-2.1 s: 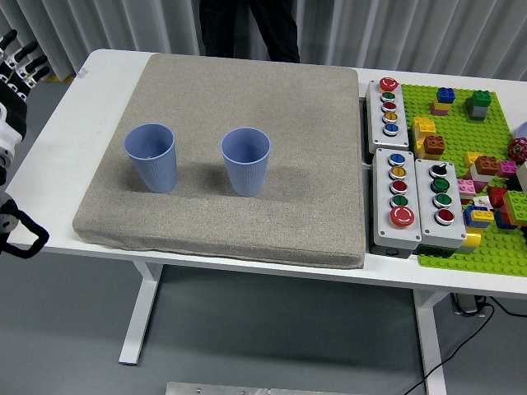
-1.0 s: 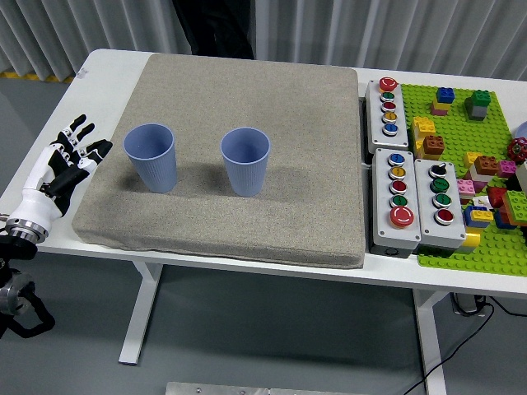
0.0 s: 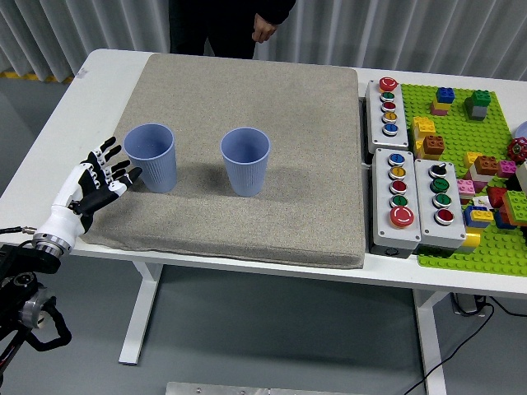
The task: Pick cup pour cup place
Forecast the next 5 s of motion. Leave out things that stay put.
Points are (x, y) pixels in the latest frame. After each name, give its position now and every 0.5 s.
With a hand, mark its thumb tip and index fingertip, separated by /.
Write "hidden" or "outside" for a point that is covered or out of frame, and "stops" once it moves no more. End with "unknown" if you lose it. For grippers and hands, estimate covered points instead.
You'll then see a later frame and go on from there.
white and black robot hand: (140, 170)/(114, 139) (153, 180)/(126, 147) (160, 183)/(133, 151) (166, 178)/(137, 148) (170, 174)/(138, 145) (173, 173)/(140, 144) (175, 172)/(141, 144) (175, 170)/(142, 143) (178, 167)/(143, 141) (180, 164)/(145, 141) (183, 162)/(147, 140)
human hand on the left: outside outside (100, 2)/(105, 14) (68, 2)/(72, 14) (43, 3)/(43, 15) (35, 5)/(30, 16) (30, 4)/(23, 9) (35, 2)/(33, 7) (45, 11)/(40, 17) (61, 14)/(54, 20) (79, 10)/(73, 16)
human hand on the right: (254, 39)/(260, 41) (280, 22)/(286, 27) (247, 27)/(254, 30) (219, 23)/(226, 26) (219, 14)/(226, 18) (213, 12)/(220, 17) (209, 16)/(215, 13) (195, 20)/(202, 22) (194, 17)/(200, 22) (208, 22)/(214, 27) outside

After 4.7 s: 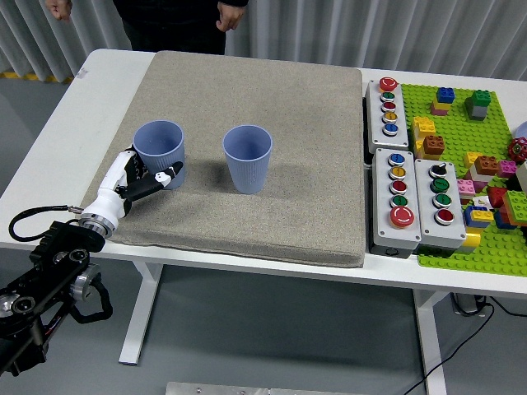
blue ribbed cup: (161, 154) (162, 153) (163, 155) (165, 158) (172, 126) (179, 100) (186, 99) (189, 104) (198, 108) (205, 109) (210, 109)
white and black robot hand: (181, 164)/(146, 141) (184, 161)/(147, 140) (185, 161)/(147, 140) (186, 161)/(147, 142) (194, 140)/(154, 105) (201, 123)/(163, 73) (206, 126)/(177, 70) (207, 132)/(187, 75) (211, 137)/(205, 80) (215, 136)/(217, 80) (217, 136)/(224, 80)
human hand on the left: (68, 13)/(61, 19) (86, 7)/(82, 14) (74, 11)/(69, 18) (64, 15)/(60, 23) (70, 24)/(65, 33) (73, 29)/(68, 39) (68, 19)/(63, 28) (42, 15)/(36, 25) (25, 20)/(19, 29) outside outside

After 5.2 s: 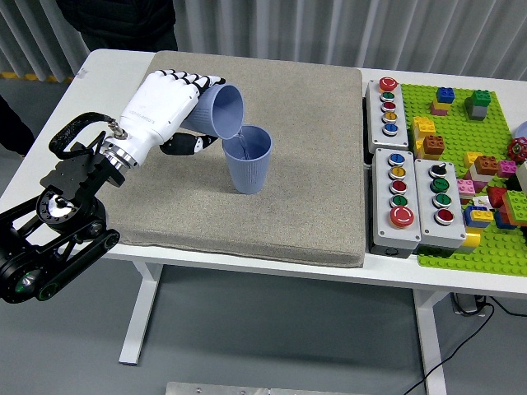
blue ribbed cup: (210, 110) (210, 107) (210, 107) (210, 107) (210, 107) (210, 106) (211, 105) (212, 103) (214, 104) (214, 103) (215, 97)
white and black robot hand: (217, 137)/(225, 81) (216, 133)/(224, 77) (216, 133)/(225, 78) (216, 133)/(225, 78) (215, 132)/(225, 78) (215, 131)/(225, 77) (214, 130)/(226, 77) (215, 128)/(228, 76) (217, 128)/(231, 76) (217, 127)/(231, 75) (216, 122)/(231, 69)
human hand on the left: outside outside outside (47, 0)/(48, 6) (44, 0)/(45, 5) outside outside (23, 3)/(16, 18) (32, 3)/(26, 18) (35, 8)/(27, 25) (51, 17)/(46, 32)

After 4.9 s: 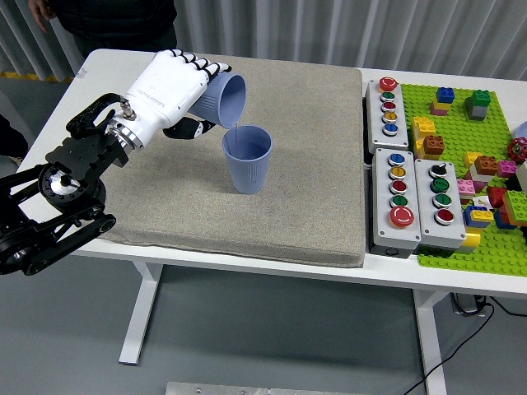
blue ribbed cup: (214, 97) (217, 99) (220, 100) (219, 101) (218, 103) (217, 113) (223, 108) (217, 77) (213, 75) (208, 79) (195, 79)
white and black robot hand: (216, 122)/(231, 68) (217, 123)/(233, 70) (221, 124)/(237, 72) (220, 126)/(236, 72) (219, 128)/(235, 75) (219, 138)/(235, 86) (223, 133)/(240, 80) (218, 103)/(231, 45) (215, 102)/(228, 43) (211, 105)/(220, 46) (205, 104)/(197, 46)
human hand on the left: (51, 16)/(46, 32) (51, 18)/(47, 34) (68, 19)/(63, 33) (124, 26)/(120, 43) (144, 28)/(141, 44) (140, 24)/(142, 40) (138, 26)/(140, 41) (128, 30)/(133, 45) (101, 42)/(101, 55) (101, 41)/(100, 53) (118, 29)/(119, 41)

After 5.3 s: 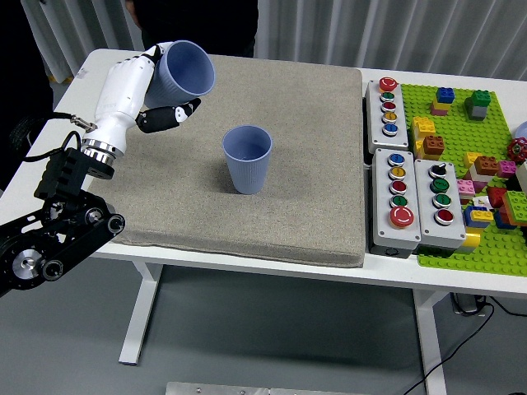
blue ribbed cup: (180, 76) (140, 100) (141, 126) (142, 146) (144, 153) (148, 154) stops
white and black robot hand: (199, 100)/(172, 44) (167, 105)/(118, 83) (166, 128)/(118, 113) (167, 149)/(119, 133) (168, 154)/(121, 140) (174, 157)/(122, 140) (172, 161)/(119, 134) (144, 150)/(92, 108) (107, 81)/(41, 41) (62, 14)/(43, 0) (16, 23)/(45, 15)
human hand on the left: (137, 16)/(141, 29) (147, 12)/(149, 23) (147, 20)/(150, 34) (139, 23)/(143, 37) (132, 23)/(137, 36) (131, 22)/(136, 35) (135, 22)/(140, 35) (140, 21)/(146, 35) (143, 23)/(147, 36) (146, 24)/(149, 37) (149, 24)/(153, 36)
human hand on the right: outside outside outside outside outside outside (186, 15)/(193, 22) (203, 43)/(207, 50) (208, 54)/(210, 60) stops

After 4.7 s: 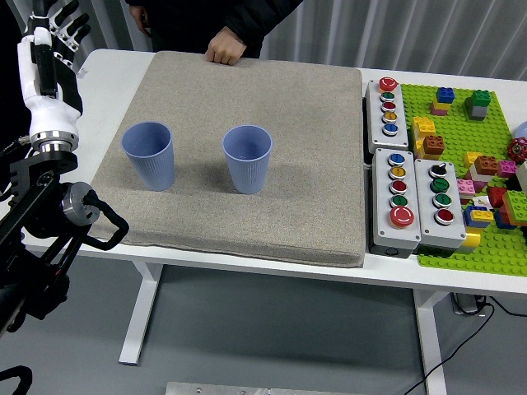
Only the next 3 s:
blue ribbed cup: (150, 155) (150, 155) (150, 155) (150, 155) (150, 155) (150, 155) (187, 144)
blue ribbed cup: (248, 158) (248, 158) (248, 158) (248, 158) (248, 157) (185, 89) (146, 80)
white and black robot hand: (40, 2)/(56, 0) (0, 37)/(38, 25) (0, 53)/(32, 33) (0, 61)/(26, 38) (0, 59)/(19, 38) (0, 59)/(17, 38) (0, 59)/(14, 36)
human hand on the left: (147, 24)/(150, 36) (151, 25)/(156, 36) (152, 17)/(157, 26) (196, 46)/(179, 63) (268, 123)/(226, 151) (208, 79)/(163, 88) (170, 74)/(123, 78)
human hand on the right: (207, 55)/(209, 61) (207, 55)/(210, 61) (209, 54)/(211, 59) (222, 46)/(223, 55) (276, 60)/(274, 70) (197, 127)/(216, 162) (195, 129)/(195, 165)

